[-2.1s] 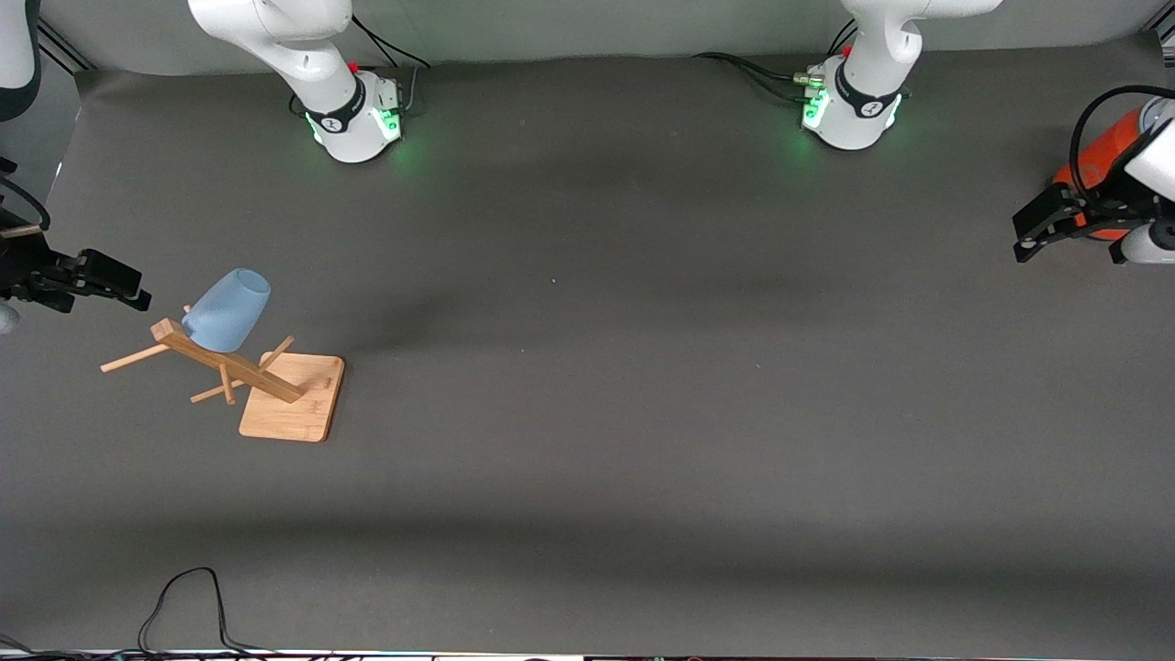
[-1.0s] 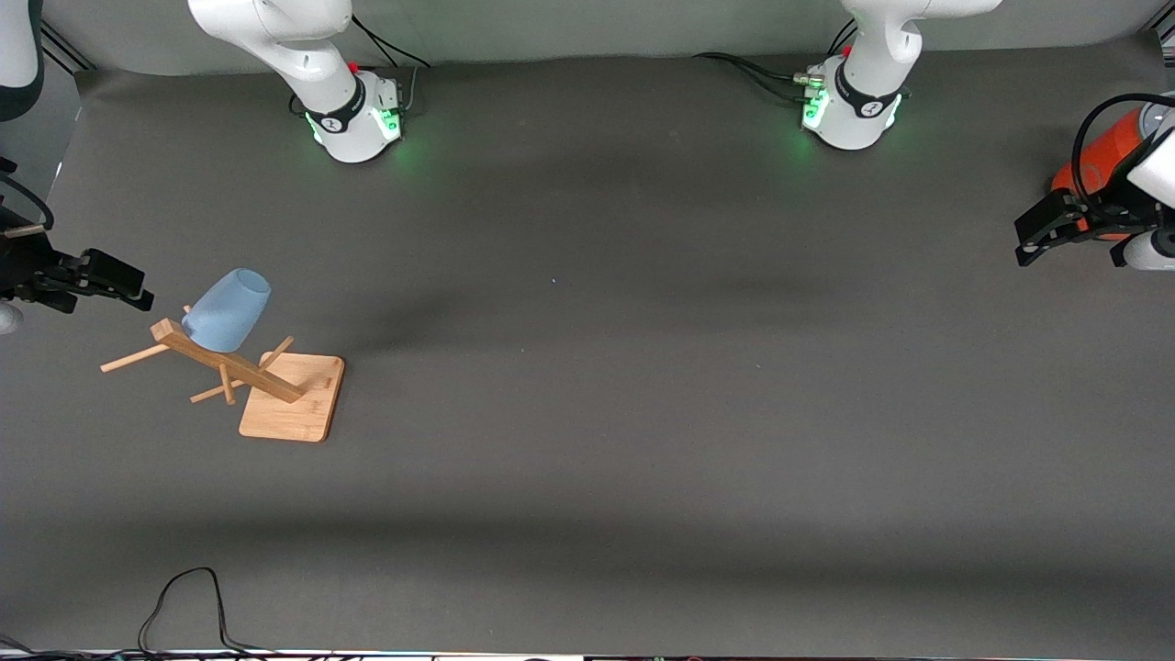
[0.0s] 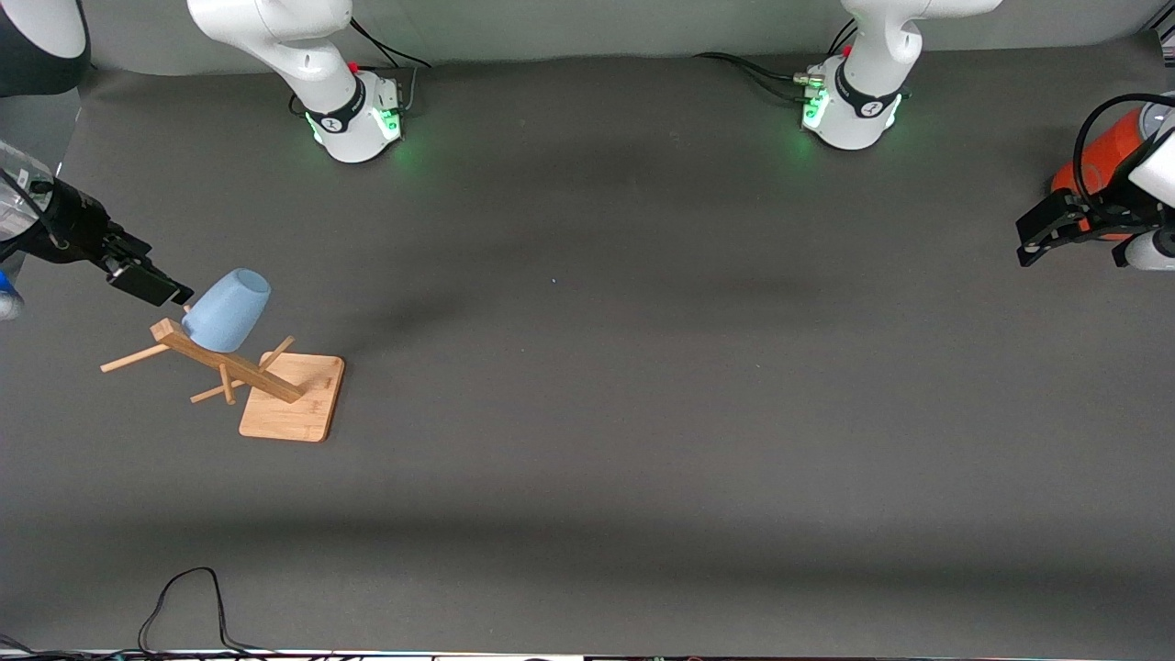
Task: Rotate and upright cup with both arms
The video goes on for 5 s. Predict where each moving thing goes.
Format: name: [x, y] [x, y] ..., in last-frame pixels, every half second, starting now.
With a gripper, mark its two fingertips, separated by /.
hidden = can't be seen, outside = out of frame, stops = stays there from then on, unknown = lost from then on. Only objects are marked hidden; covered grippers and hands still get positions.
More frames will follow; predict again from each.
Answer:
light blue cup: [228, 310] [228, 310] [228, 311] [229, 312] [228, 307] [231, 292] [271, 265] [368, 237] [515, 228] [605, 249] [627, 280]
robot's right gripper: [147, 254]/[185, 296] [167, 261]/[201, 304] [197, 293]/[225, 334] [221, 299]/[249, 339] [227, 298]/[250, 331] [224, 285]/[250, 318] [254, 260]/[286, 290] [353, 227]/[389, 255] [505, 218]/[532, 251] [600, 242]/[619, 278] [619, 269]/[623, 306]

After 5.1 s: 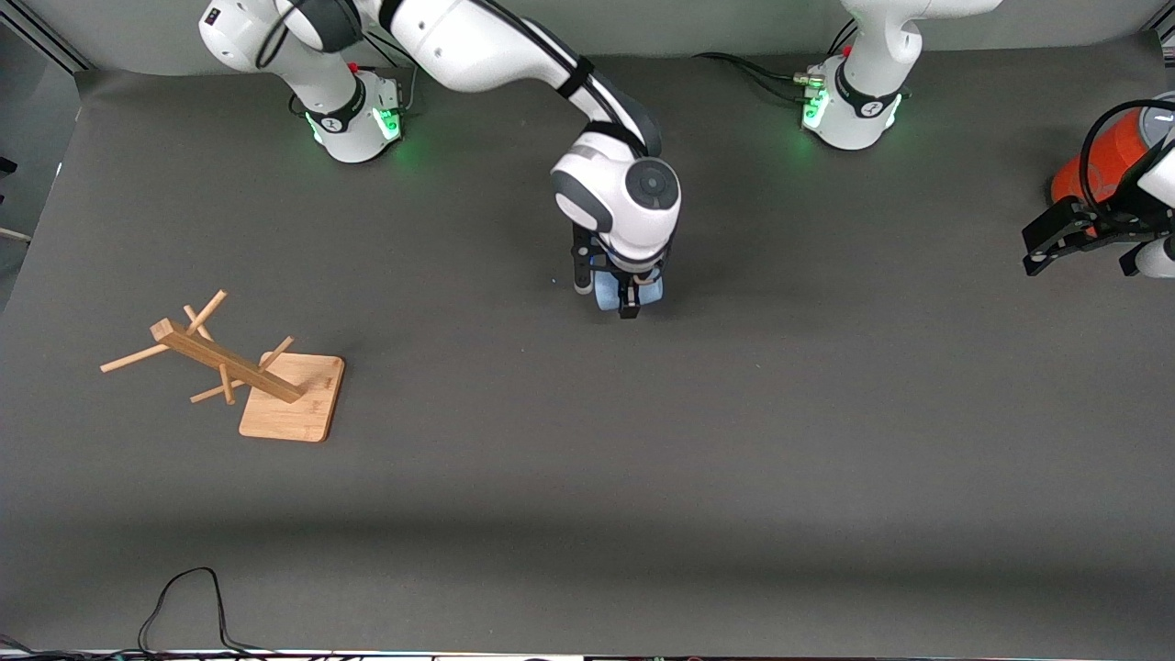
light blue cup: [628, 288] [634, 299] [637, 307] [637, 314] [637, 321] [637, 327] [637, 330] stops
robot's left gripper: [1031, 268]/[1122, 268] [1033, 269]/[1124, 268] [1039, 271]/[1129, 270] [1046, 274]/[1135, 270] [1029, 273]/[1111, 268] [931, 305]/[1000, 297] [770, 319]/[835, 304] [638, 321]/[692, 302] [590, 306]/[633, 285] [607, 320]/[643, 300] [631, 315]/[637, 311]
robot's right gripper: [620, 275]/[622, 311] [626, 286]/[626, 322] [626, 286]/[625, 329] [621, 280]/[620, 327] [532, 261]/[547, 318] [325, 271]/[369, 316] [137, 291]/[203, 301] [77, 315]/[152, 307] stops

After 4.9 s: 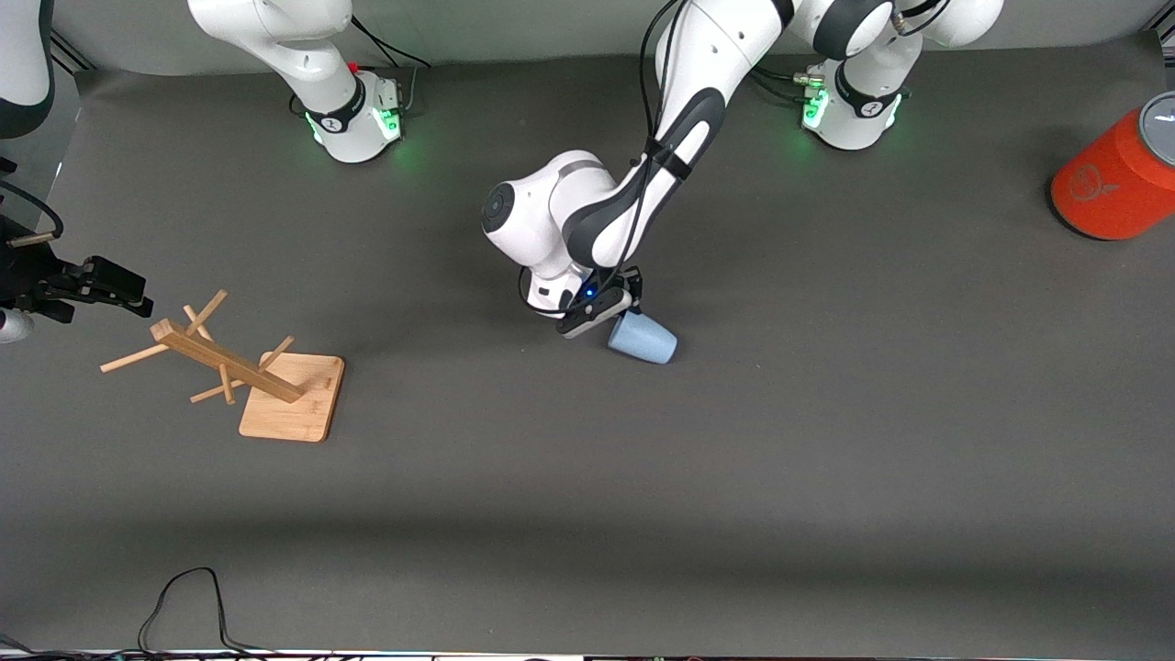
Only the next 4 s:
light blue cup: [643, 338] [633, 342] hidden [841, 319] [762, 307] [731, 307] [700, 307] [683, 307] [683, 307]
robot's left gripper: [628, 315]/[637, 310] [647, 312]/[650, 311] [752, 328]/[755, 328] [883, 317]/[887, 318] [779, 305]/[782, 307] [699, 300]/[702, 301] [689, 299]/[708, 303] [692, 297]/[746, 305] [844, 341]/[913, 339]

